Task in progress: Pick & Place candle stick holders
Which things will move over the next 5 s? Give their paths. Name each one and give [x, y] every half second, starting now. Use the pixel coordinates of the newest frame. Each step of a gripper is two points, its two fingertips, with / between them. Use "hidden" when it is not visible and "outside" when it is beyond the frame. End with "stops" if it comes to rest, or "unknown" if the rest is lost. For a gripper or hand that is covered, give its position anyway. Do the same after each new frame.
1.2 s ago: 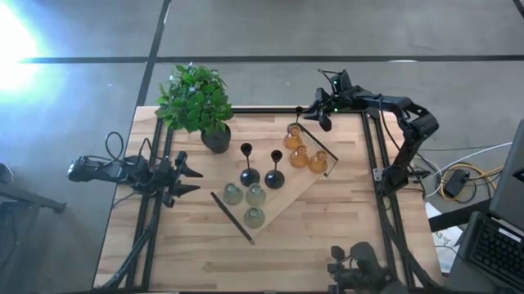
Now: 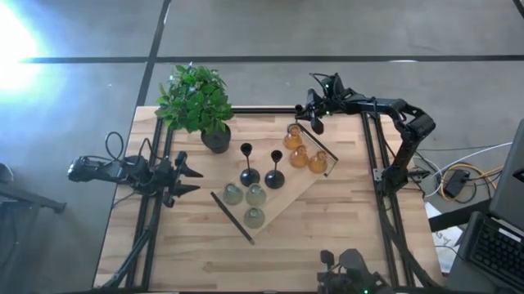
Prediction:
black candlestick holder: [296, 121] [307, 102] [341, 78] [345, 115] [320, 147] [307, 163] [304, 168] [302, 172] stops
robot's right gripper: [293, 118]/[293, 117] [303, 96]/[303, 96] [340, 72]/[340, 72] [359, 103]/[359, 103] [320, 139]/[320, 139] [304, 157]/[304, 157] [303, 160]/[303, 160] [301, 164]/[301, 164] [301, 167]/[301, 167] stops

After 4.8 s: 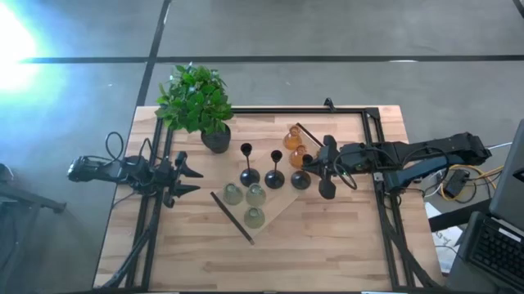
robot's right gripper: [301, 168]/[301, 167] [300, 170]/[301, 165] [303, 174]/[304, 164] [345, 153]/[346, 145] [378, 140]/[378, 140] [355, 170]/[355, 170] [340, 167]/[340, 167] [336, 189]/[336, 189] [332, 190]/[332, 190] [327, 190]/[327, 190] [328, 185]/[328, 185]

